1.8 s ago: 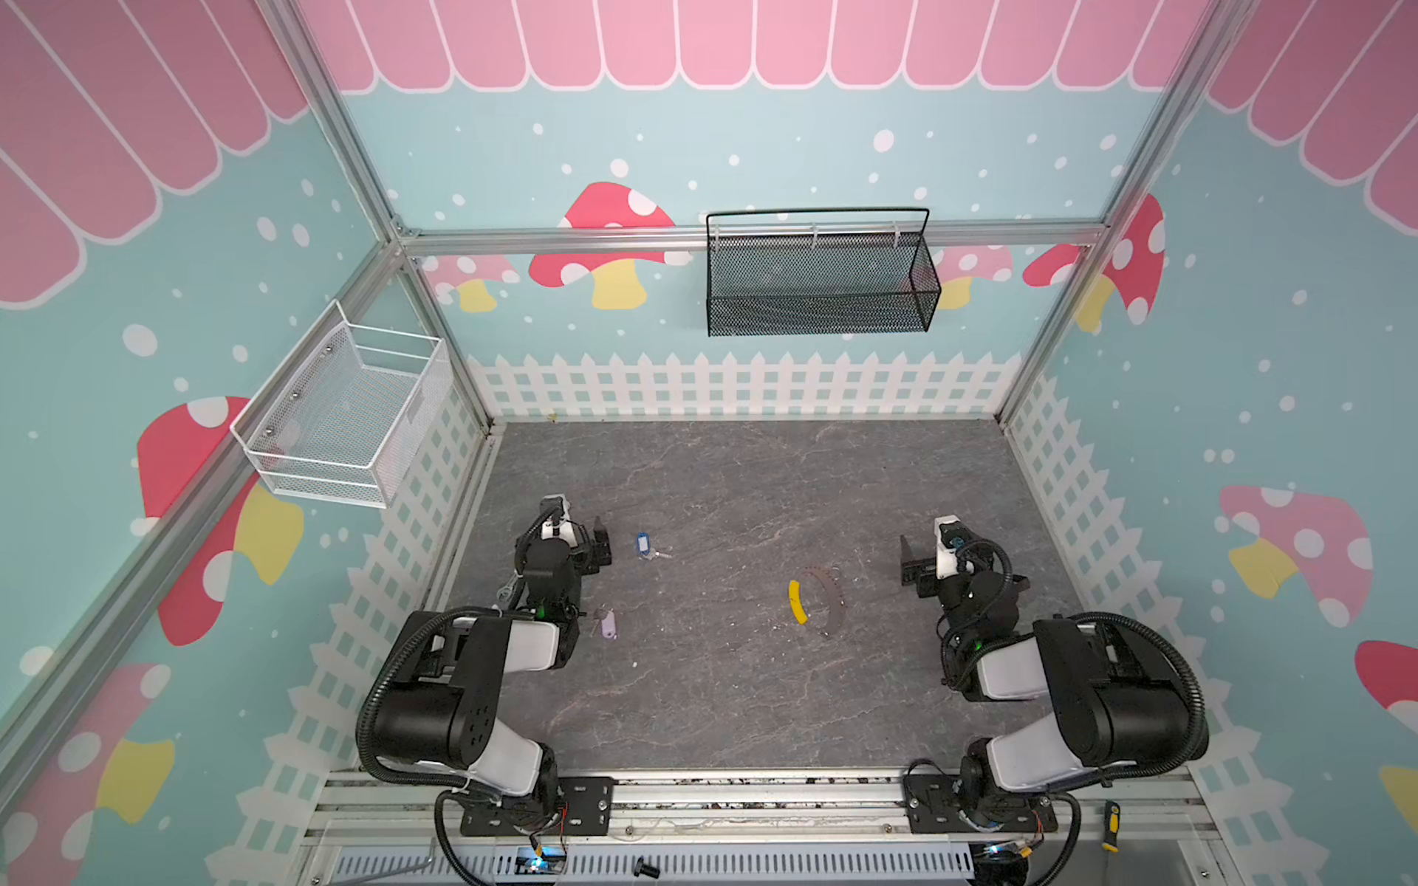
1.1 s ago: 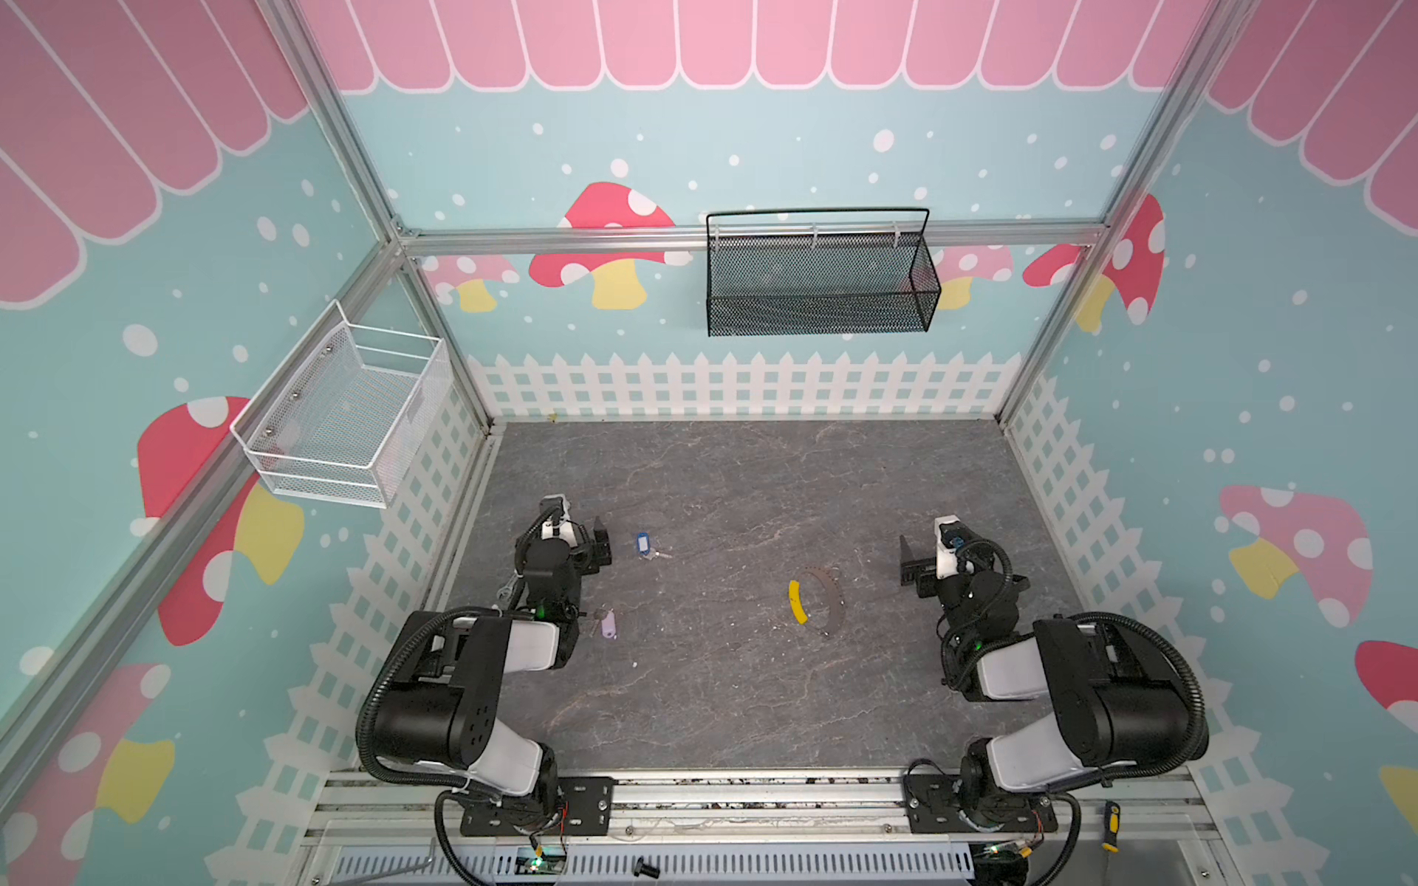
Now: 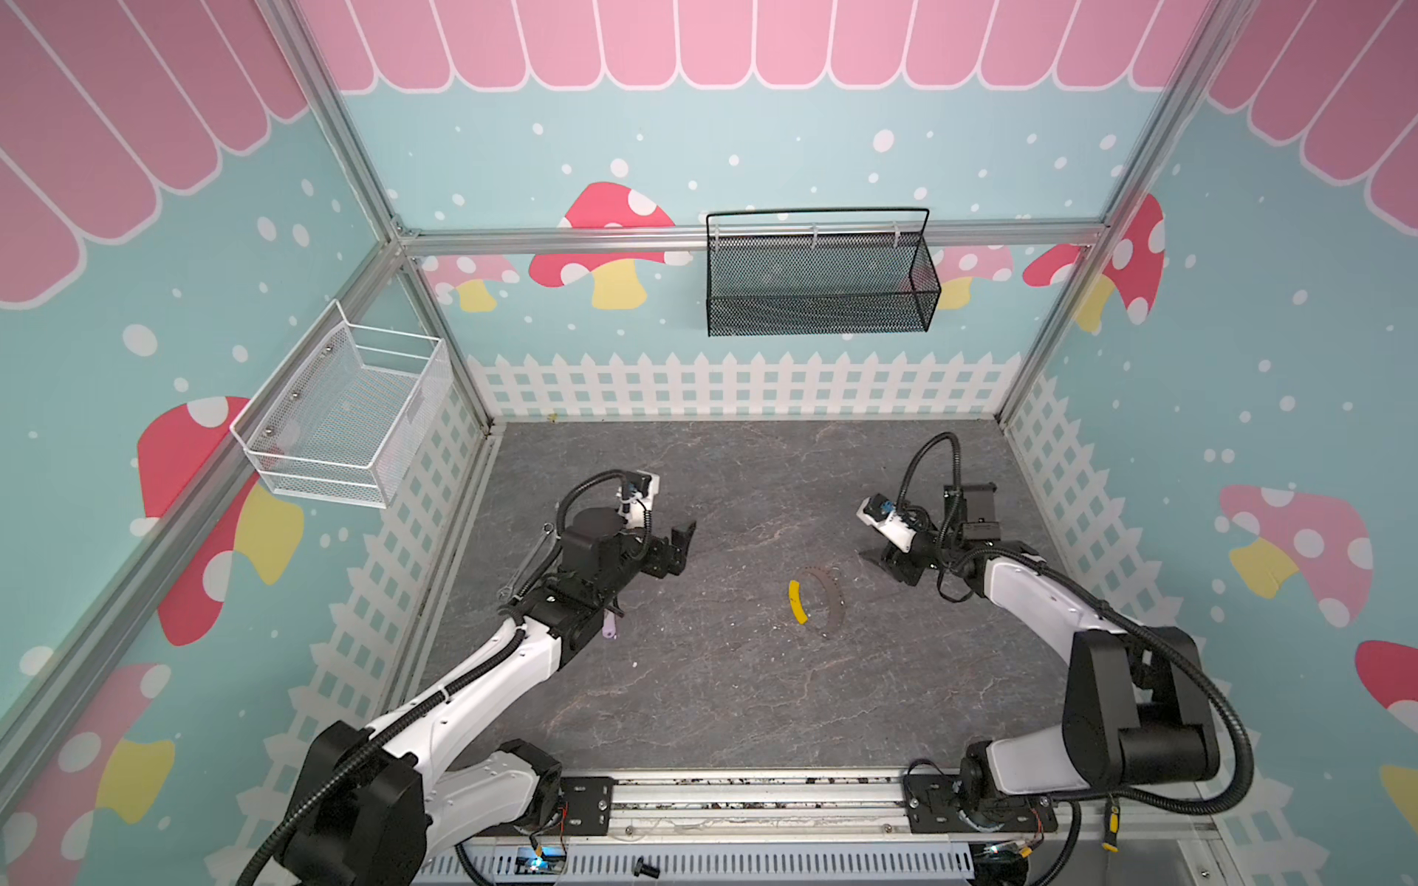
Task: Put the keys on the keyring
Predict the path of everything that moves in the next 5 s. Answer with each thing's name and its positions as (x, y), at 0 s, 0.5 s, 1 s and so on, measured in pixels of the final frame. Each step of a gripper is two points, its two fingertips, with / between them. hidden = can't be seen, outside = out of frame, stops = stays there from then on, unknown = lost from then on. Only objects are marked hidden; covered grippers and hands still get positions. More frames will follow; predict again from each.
large metal keyring with yellow grip: (818, 600) (818, 600) (818, 600) (818, 600) (816, 589) (803, 568) (797, 559) (791, 550) (787, 569) stops
robot's left gripper: (644, 507)/(691, 522) (686, 528)/(727, 549) (685, 528)/(727, 549) (688, 528)/(728, 549) (703, 525)/(735, 546) (758, 540)/(765, 554) (778, 554)/(782, 566) (786, 554)/(790, 565) (787, 548)/(791, 557) (794, 554)/(796, 559) (797, 557)/(798, 558)
robot's right gripper: (861, 551)/(876, 530) (849, 574)/(856, 554) (839, 578)/(843, 565) (835, 577)/(836, 573) (830, 558)/(830, 557) (813, 544)/(813, 544) (803, 544)/(803, 544) (797, 549)/(797, 549) (798, 554)/(798, 554) (797, 552)/(797, 552) (799, 552)/(798, 539)

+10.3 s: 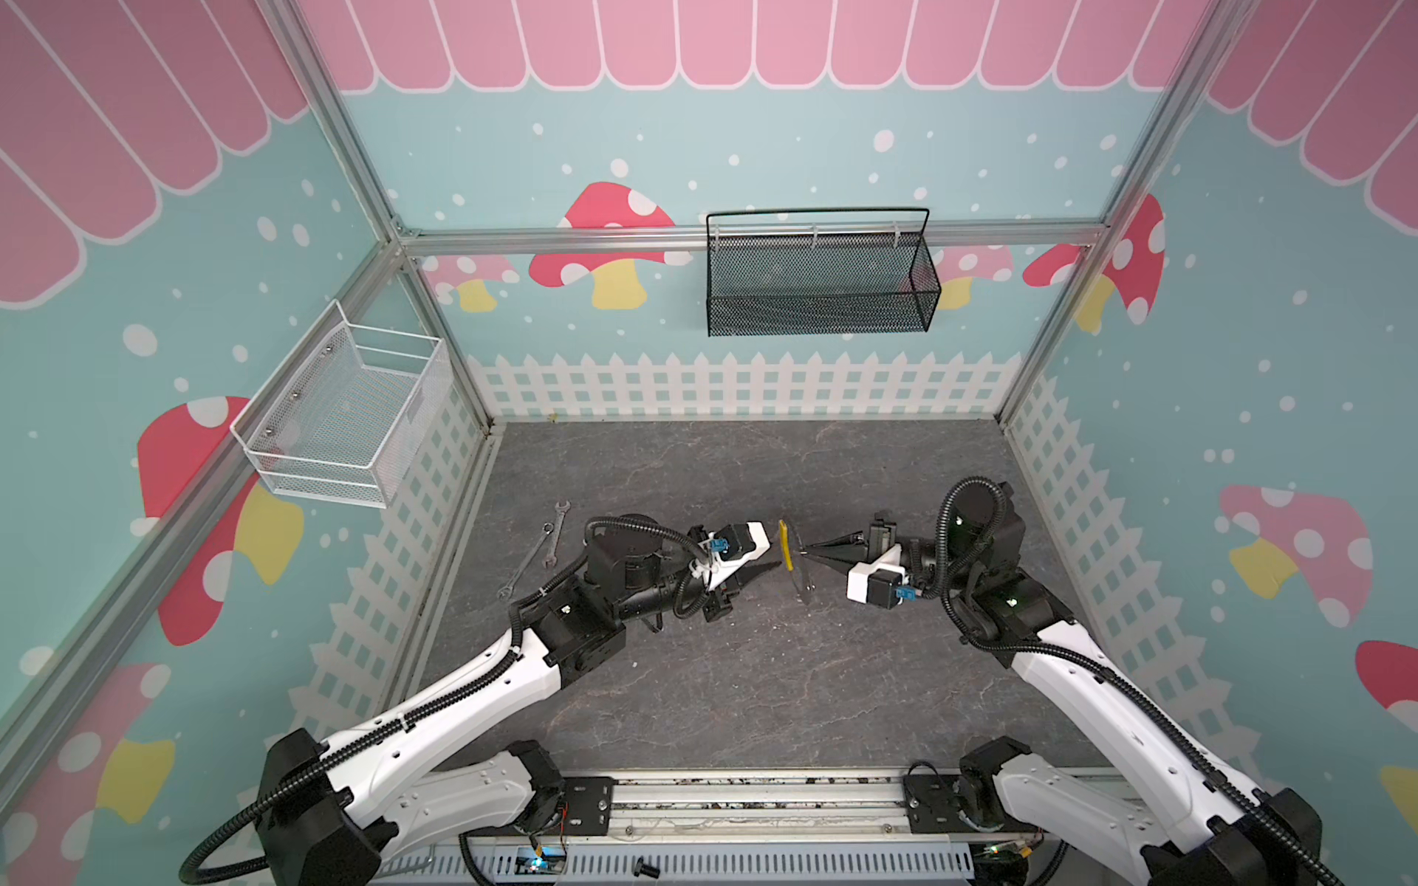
large metal keyring with yellow grip: (793, 560) (795, 563) (804, 567) (794, 568) (803, 578) stops
key with pink tag: hidden hidden (607, 625) (607, 625) (607, 625) (609, 626) (611, 627) (622, 626) (635, 625) stops
robot's left gripper: (773, 548)/(778, 562) (749, 522)/(757, 532) (628, 531)/(638, 529) (598, 587)/(610, 584) (598, 593)/(610, 596) (599, 608)/(612, 611) (613, 609)/(615, 609) (635, 607)/(636, 607) (641, 598)/(652, 599) (643, 606)/(653, 608) (644, 610)/(650, 612)

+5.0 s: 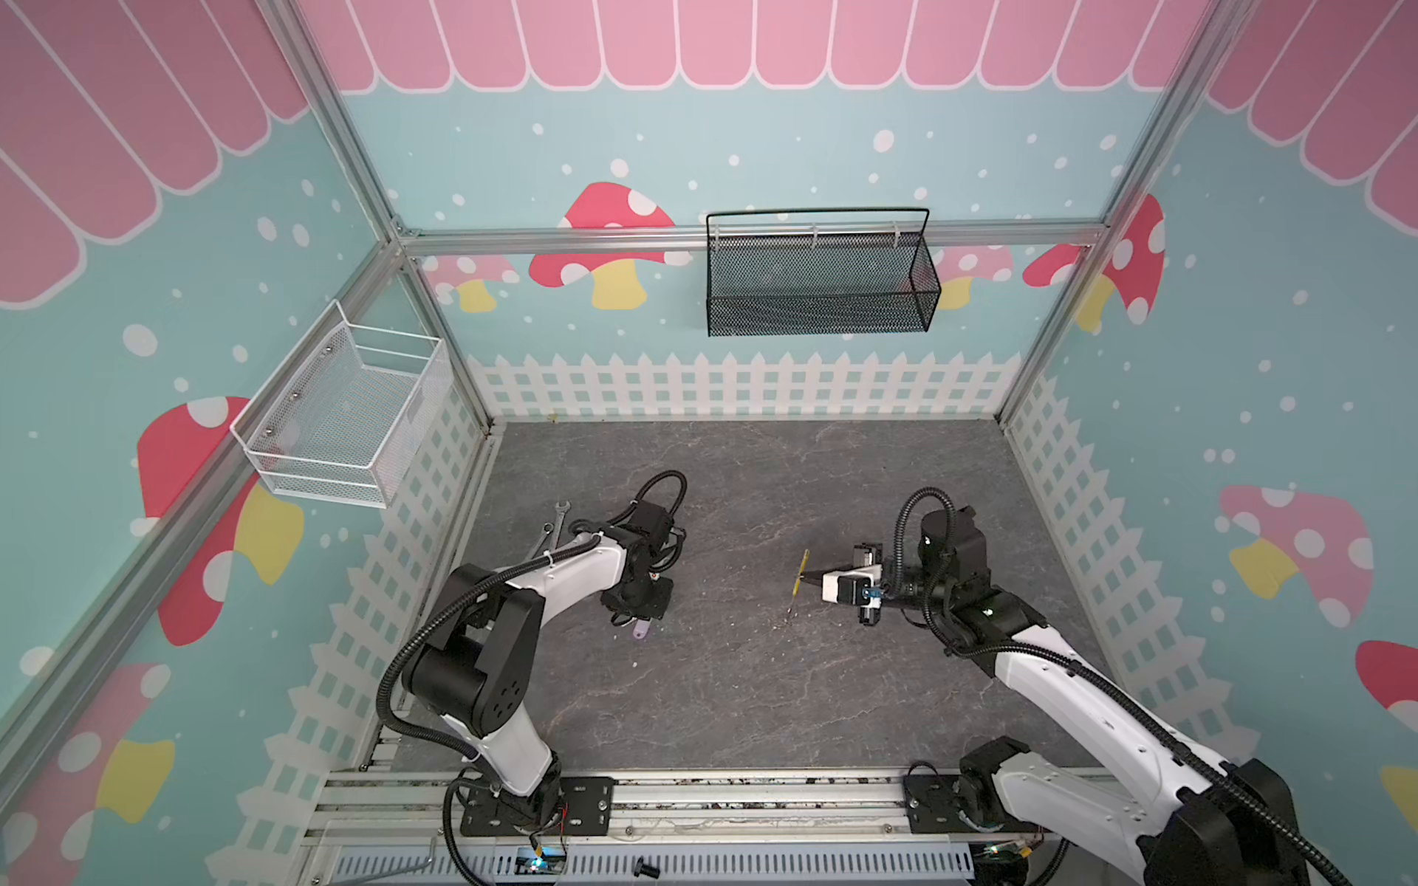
key with pink tag: (640, 625) (640, 625) hidden hidden (765, 573) (783, 576) (789, 571) (791, 565) stops
robot's left gripper: (644, 610)/(650, 612) (646, 611)/(648, 611) (679, 597)/(680, 597) (735, 558)/(735, 558) (762, 560)/(762, 561) (783, 563)/(783, 564) (791, 555)/(791, 556) stops
robot's right gripper: (802, 576)/(802, 576) (802, 575)/(802, 575) (799, 571)/(799, 571) (796, 550)/(796, 550) stops

